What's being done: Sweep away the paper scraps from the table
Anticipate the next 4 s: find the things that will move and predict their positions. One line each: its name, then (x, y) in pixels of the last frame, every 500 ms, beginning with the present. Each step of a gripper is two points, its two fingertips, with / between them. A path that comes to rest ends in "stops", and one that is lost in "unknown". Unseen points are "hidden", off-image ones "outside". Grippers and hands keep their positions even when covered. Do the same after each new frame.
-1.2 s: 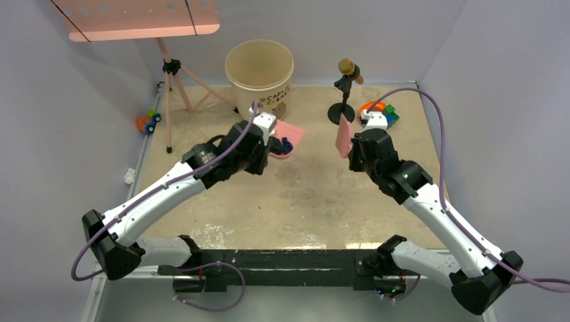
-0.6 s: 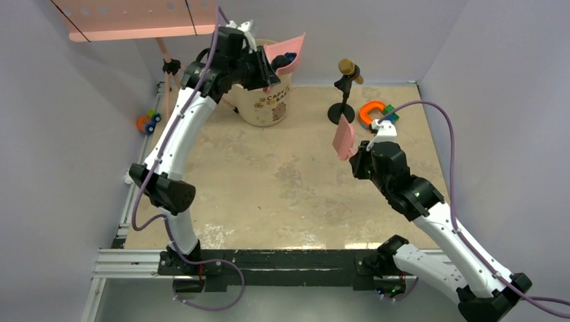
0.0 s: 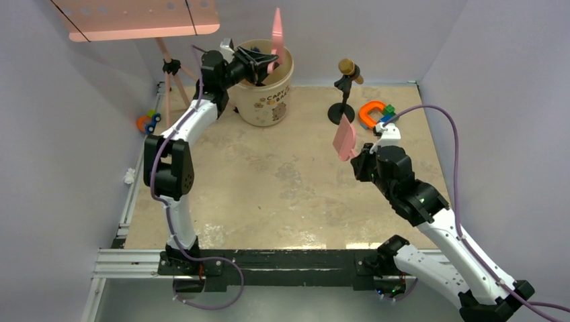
pink dustpan: (277, 40) (279, 46) (266, 120) (247, 156) (244, 160) (244, 155) stops
pink hand brush: (345, 140) (343, 141) (333, 147) (318, 155) (340, 144) (333, 153) stops
robot's left gripper: (278, 63)/(277, 57) (279, 71)/(279, 66) (261, 141)/(266, 140) (238, 176)/(244, 176) (236, 178)/(242, 177) (237, 171)/(243, 171) (238, 164)/(253, 163) (221, 154)/(247, 152) (197, 162)/(222, 157)
robot's right gripper: (354, 159)/(355, 159) (352, 160)/(353, 160) (344, 165)/(345, 165) (327, 169)/(328, 169) (347, 155)/(348, 156) (343, 141)/(361, 150) (352, 141)/(374, 148) (356, 134)/(378, 135) (385, 142)/(411, 141)

